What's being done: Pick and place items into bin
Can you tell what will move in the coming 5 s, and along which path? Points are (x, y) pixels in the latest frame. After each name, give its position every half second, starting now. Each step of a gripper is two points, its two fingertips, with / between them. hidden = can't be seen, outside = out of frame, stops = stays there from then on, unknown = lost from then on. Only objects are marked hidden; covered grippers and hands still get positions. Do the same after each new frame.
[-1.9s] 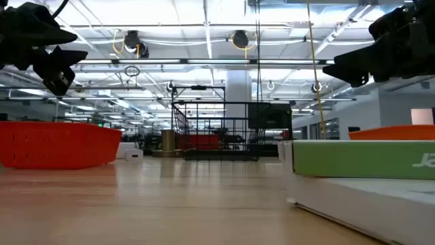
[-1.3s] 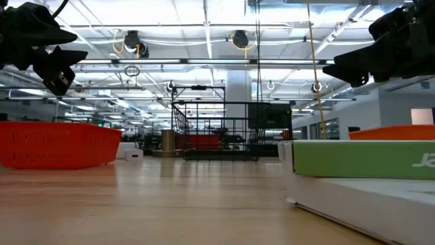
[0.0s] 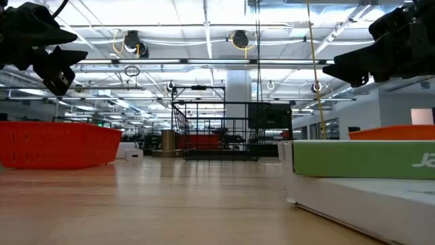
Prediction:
robot's left gripper: (87, 54)/(76, 38) (95, 57)/(86, 47) (99, 27)/(92, 11) (98, 19)/(90, 2) (107, 35)/(100, 16) (131, 5)/outside (175, 50)/(172, 19) (215, 70)/(213, 38) (221, 83)/(221, 56) (218, 97)/(218, 75) (228, 133)/(230, 117)
robot's right gripper: (333, 73)/(323, 81) (333, 71)/(323, 79) (329, 68)/(325, 93) (350, 50)/(338, 82) (357, 1)/(338, 44) outside/(373, 58) outside outside outside outside outside

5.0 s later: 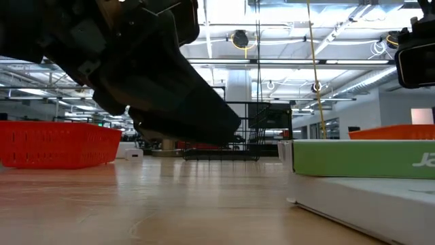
green and white Acer box: (372, 159) (348, 160) (343, 160) (357, 151) (363, 154) (361, 125) (360, 59) (363, 56) (375, 75) (395, 102) (416, 126)
white box with red logo: (377, 202) (362, 209) (361, 210) (375, 210) (377, 214) (386, 213) (392, 207) stops
orange plastic basket: (400, 148) (400, 148) (400, 148) (400, 148) hidden hidden (400, 148) (400, 148) (400, 148) (402, 148) (415, 148)
robot's left gripper: (228, 133)/(230, 117) (232, 128)/(234, 107) (231, 139)/(231, 116) (249, 157)/(253, 134) (260, 152)/(266, 128) (279, 116)/(285, 84) (281, 110)/(286, 77) (279, 113)/(283, 81) stops
robot's right gripper: outside outside (427, 127)/(433, 170) outside (428, 122)/(428, 154) (394, 73)/(392, 91) (376, 17)/(374, 29) (371, 30)/(370, 37) (372, 29)/(371, 33) (392, 82)/(393, 82) (414, 115)/(410, 110)

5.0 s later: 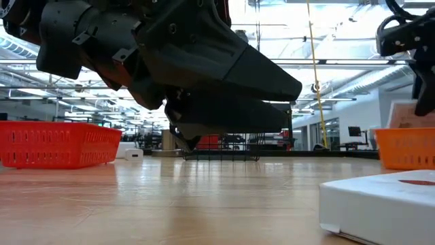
orange plastic basket: (415, 148) (415, 148) (415, 148) (415, 148) (411, 148) (400, 148) (394, 148) stops
robot's left gripper: (280, 113)/(285, 83) (280, 113)/(285, 83) (280, 113)/(285, 83) (280, 113)/(285, 83) (280, 113)/(285, 83) (280, 113)/(285, 83) (280, 113)/(285, 83) (281, 113)/(285, 82) outside (334, 32)/outside (336, 103)/(346, 61)
robot's right gripper: (414, 115)/(410, 110) (409, 107)/(403, 104) (400, 109)/(395, 107) (399, 140)/(394, 136) (404, 148)/(400, 147) (403, 144)/(400, 144) (406, 131)/(390, 135) (399, 73)/(383, 93) outside outside outside

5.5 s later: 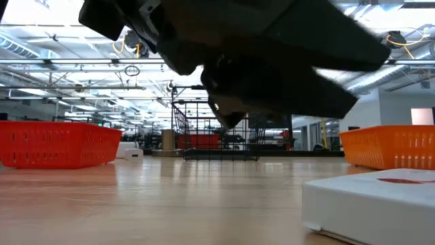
white box with red logo: (383, 204) (350, 202) (327, 199) (317, 198) (309, 175) (302, 144) (301, 137) (299, 131) (336, 208) (336, 208) (323, 210)
robot's left gripper: (336, 103)/(347, 60) (277, 173)/(282, 159) (250, 193)/(255, 183) (246, 198)/(252, 190) (246, 197)/(251, 189) (246, 197)/(251, 187) (247, 194)/(252, 181) (260, 156)/(266, 137) (259, 156)/(267, 140) (234, 115)/(230, 83) outside
robot's right gripper: outside outside (377, 192)/(337, 185) (345, 172)/(315, 165) (311, 118)/(297, 120) (286, 105)/(281, 105) (276, 108)/(271, 106) (234, 85)/(233, 84) (237, 61)/(237, 61) (410, 32)/(409, 32) outside

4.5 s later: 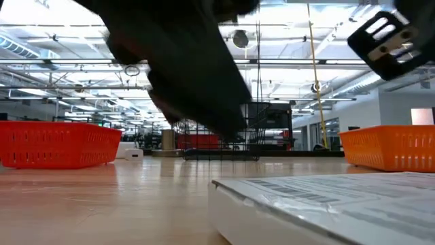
white box with red logo: (336, 208) (323, 210) (278, 199) (258, 182) (272, 179) (275, 179) (278, 178) (284, 179) (296, 180) (305, 180) (305, 180)
robot's left gripper: (234, 115)/(230, 83) outside (195, 107)/(194, 106) (184, 146)/(183, 145) (168, 182)/(168, 182) (185, 118)/(184, 118) (199, 152)/(199, 152) (199, 177)/(199, 177) (194, 190)/(194, 190) (183, 207)/(183, 207) (210, 147)/(210, 147)
robot's right gripper: (410, 32)/(409, 32) outside (314, 193)/(314, 193) (295, 174)/(295, 174) (297, 141)/(296, 141) (294, 137)/(294, 138) (297, 128)/(297, 128) (376, 131)/(371, 138) (379, 136)/(385, 166) (350, 128)/(366, 172) (398, 157)/(424, 206)

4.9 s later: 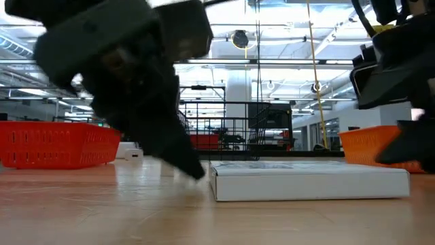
white box with red logo: (305, 180) (305, 180) (319, 181) (312, 180) (308, 180) (312, 181) (301, 182) (290, 183) (291, 183) (290, 182) (270, 182)
robot's left gripper: (201, 163)/(201, 163) (224, 147)/(224, 147) (220, 187)/(221, 187) (209, 193)/(209, 193) (202, 204)/(202, 204) (199, 212)/(199, 212) (186, 215)/(187, 215) (177, 220)/(177, 220) (188, 214)/(188, 215) (208, 158)/(208, 158) (202, 152)/(203, 152)
robot's right gripper: (381, 149)/(402, 195) (392, 164)/(421, 210) (382, 168)/(412, 213) (403, 178)/outside (427, 205)/outside (372, 179)/(401, 209) (351, 160)/(375, 192) (355, 164)/(377, 195) (356, 161)/(377, 193) (350, 160)/(368, 190) (347, 157)/(364, 188)

